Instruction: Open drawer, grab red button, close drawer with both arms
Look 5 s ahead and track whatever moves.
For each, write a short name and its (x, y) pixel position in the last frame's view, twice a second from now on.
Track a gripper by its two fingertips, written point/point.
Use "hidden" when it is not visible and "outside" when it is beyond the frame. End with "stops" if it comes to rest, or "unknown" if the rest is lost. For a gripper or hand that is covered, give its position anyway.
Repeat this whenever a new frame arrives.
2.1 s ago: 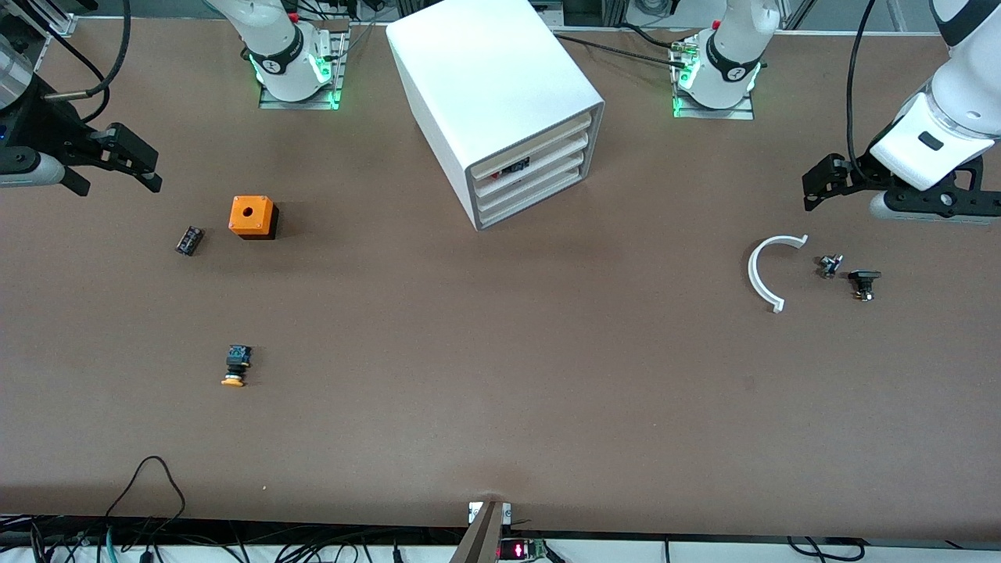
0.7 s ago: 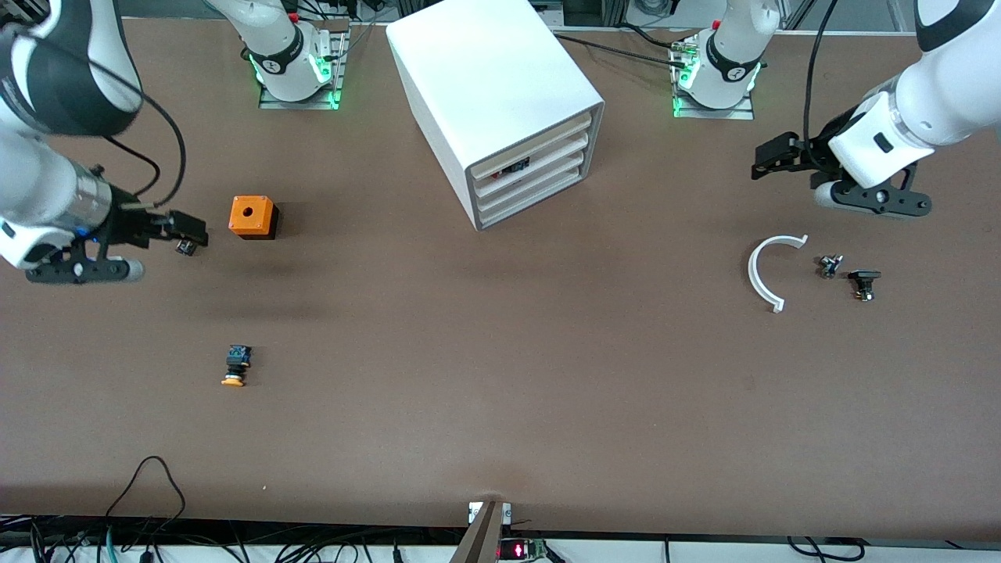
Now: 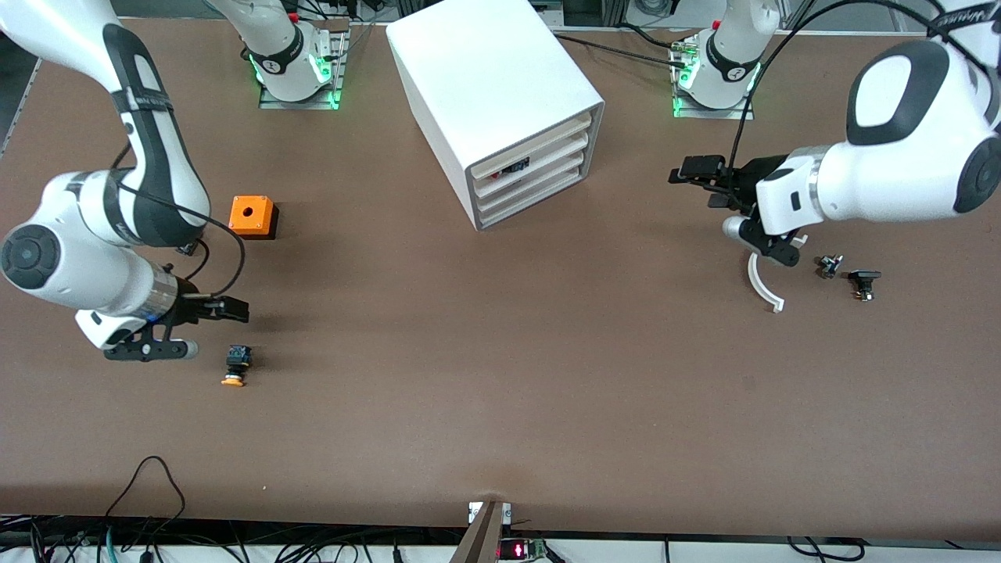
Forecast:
white drawer: (507, 116) (507, 116) (507, 116) (507, 116) (507, 116) (507, 116) (510, 124) (524, 151) (545, 189) (554, 202) (555, 205)
red push button: (511, 167) (511, 167) (511, 167) (511, 167) (511, 167) (511, 167) (514, 174) (527, 199) (548, 237) (557, 252) (559, 255)
robot's left gripper: (671, 178)/(706, 200) (627, 189)/(644, 214) (602, 173)/(611, 196) (570, 170)/(575, 187) (559, 159)/(562, 172) (550, 151)/(551, 160) (550, 156)/(550, 160) (573, 193)/(574, 196) (590, 226)/(591, 228) (601, 240)/(603, 245) (631, 247)/(637, 266)
robot's right gripper: (197, 320)/(243, 319) (249, 329)/(294, 329) (295, 325)/(339, 331) (345, 319)/(387, 336) (385, 313)/(423, 339) (415, 302)/(447, 336) (428, 294)/(456, 331) (453, 278)/(480, 317) (490, 253)/(517, 290) (527, 225)/(556, 260) (546, 232)/(575, 264)

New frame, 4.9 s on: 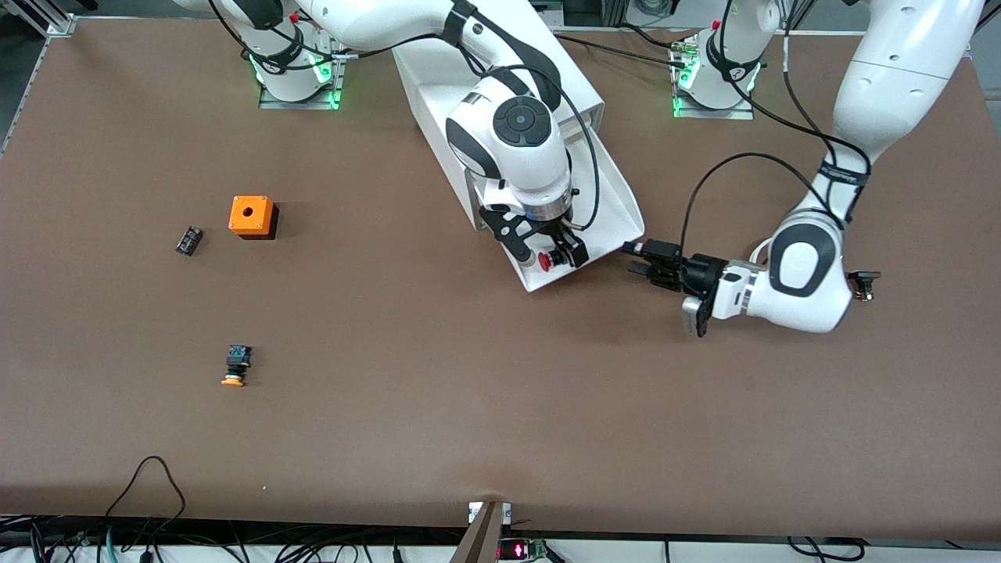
white drawer: (555, 205) (555, 205) (555, 205) (555, 205) (555, 205) (555, 205) (555, 205) (555, 205) (552, 199) (536, 171) (519, 141)
red push button: (558, 255) (560, 255) (560, 256) (564, 251) (543, 262) (482, 307) (412, 350) (356, 371) (304, 383) (292, 378) (294, 372)
robot's left gripper: (621, 248)/(627, 265) (675, 249)/(681, 269) (717, 240)/(731, 256) (726, 217)/(770, 237) (758, 226)/(813, 244) (693, 281)/(744, 279) (620, 302)/(663, 287) (587, 289)/(625, 270) (575, 273)/(613, 256) (555, 241)/(595, 227) (541, 213)/(581, 200)
robot's right gripper: (545, 231)/(573, 263) (552, 232)/(579, 263) (561, 246)/(574, 261) (566, 244)/(579, 258) (552, 244)/(568, 258) (482, 292)/(501, 304) (410, 338)/(430, 345) (347, 361)/(368, 364) (296, 373)/(316, 373) (279, 371)/(297, 370) (284, 365)/(304, 363)

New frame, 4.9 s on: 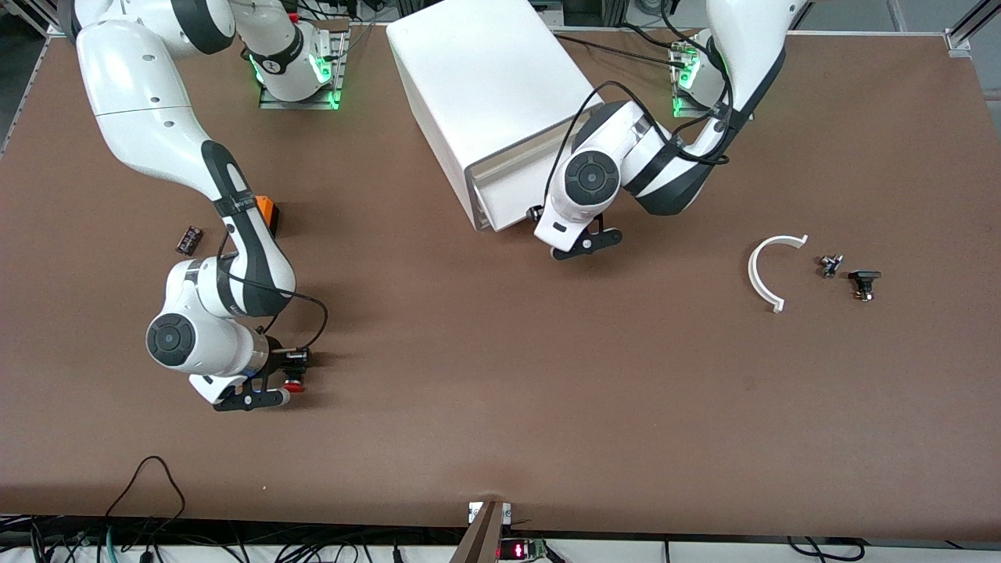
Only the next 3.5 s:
white drawer: (521, 144) (511, 126) (507, 116) stops
robot's left gripper: (542, 216)/(583, 203) (532, 197)/(572, 186) (525, 185)/(566, 176) (524, 184)/(564, 173) (555, 202)/(601, 193) (638, 234)/(690, 234) (782, 233)/(846, 240) (833, 206)/(896, 212)
robot's right gripper: (285, 365)/(303, 363) (251, 374)/(293, 371) (191, 366)/(238, 365) (144, 309)/(198, 308) (101, 239)/(161, 239) (73, 193)/(137, 195) (69, 167)/(135, 169) (70, 171)/(135, 173)

